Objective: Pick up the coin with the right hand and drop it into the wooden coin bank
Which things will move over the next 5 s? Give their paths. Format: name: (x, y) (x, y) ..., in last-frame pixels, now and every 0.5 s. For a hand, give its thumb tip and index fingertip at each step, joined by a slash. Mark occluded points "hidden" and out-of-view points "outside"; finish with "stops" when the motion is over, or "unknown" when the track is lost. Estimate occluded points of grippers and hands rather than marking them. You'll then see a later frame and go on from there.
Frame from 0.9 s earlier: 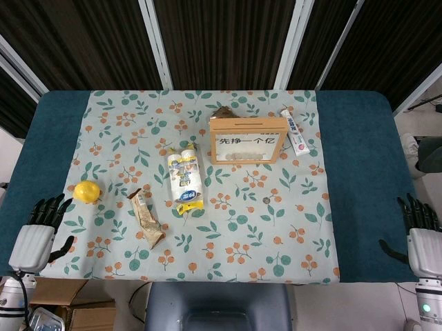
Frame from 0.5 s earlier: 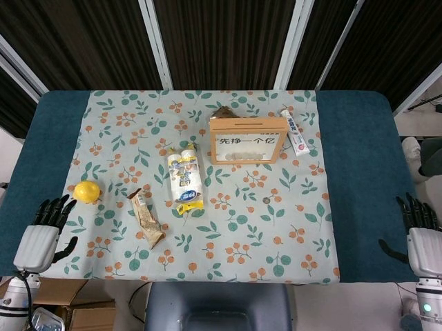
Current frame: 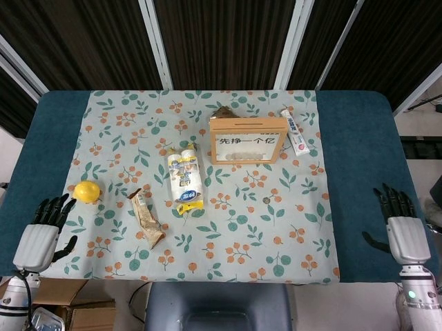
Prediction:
left robot hand: (75, 237)/(75, 200) (73, 240)/(73, 203) (73, 240)/(73, 203) (73, 241)/(73, 204) (73, 241)/(74, 204) (71, 240)/(71, 203) (70, 240)/(70, 203) stops
right robot hand: (363, 232)/(374, 189) (310, 215)/(305, 174) (293, 210)/(286, 181) (282, 212)/(275, 187) (276, 212)/(271, 195) (274, 208)/(269, 195) (272, 208)/(267, 197) (270, 208)/(266, 200) (269, 207)/(265, 201) stops

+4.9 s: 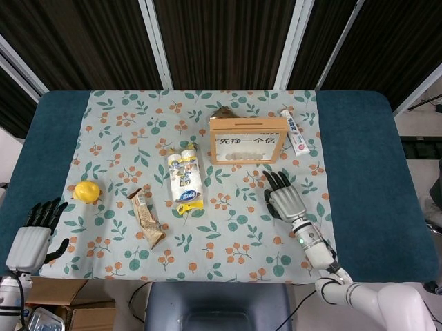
left robot hand: (68, 239)/(67, 203) (67, 239)/(67, 202) (67, 239)/(67, 202) (67, 239)/(66, 203) (66, 240)/(65, 203) (65, 240)/(64, 203) (63, 240)/(62, 203) (60, 241)/(59, 204) (57, 241)/(55, 204) stops
right robot hand: (268, 204)/(267, 201) (268, 203)/(265, 197) (268, 202)/(265, 197) (268, 201)/(267, 198) (267, 192)/(267, 189) (269, 167)/(269, 165) (271, 130)/(271, 127) (260, 118)/(260, 114) (254, 121)/(254, 117) (251, 124)/(251, 119) (251, 126)/(249, 96)

